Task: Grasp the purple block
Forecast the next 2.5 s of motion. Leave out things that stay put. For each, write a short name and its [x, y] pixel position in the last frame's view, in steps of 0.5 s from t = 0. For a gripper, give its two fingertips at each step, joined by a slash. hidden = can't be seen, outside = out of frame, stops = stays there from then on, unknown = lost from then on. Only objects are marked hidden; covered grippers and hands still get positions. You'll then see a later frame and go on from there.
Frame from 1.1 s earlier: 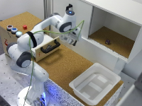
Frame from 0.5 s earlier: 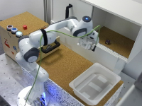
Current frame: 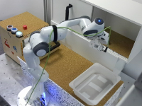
gripper: [101, 44]/[93, 41] [103, 44]/[95, 40] [104, 40]/[96, 37] [106, 41]/[98, 38] [109, 42]/[101, 39] [111, 42]/[104, 39]

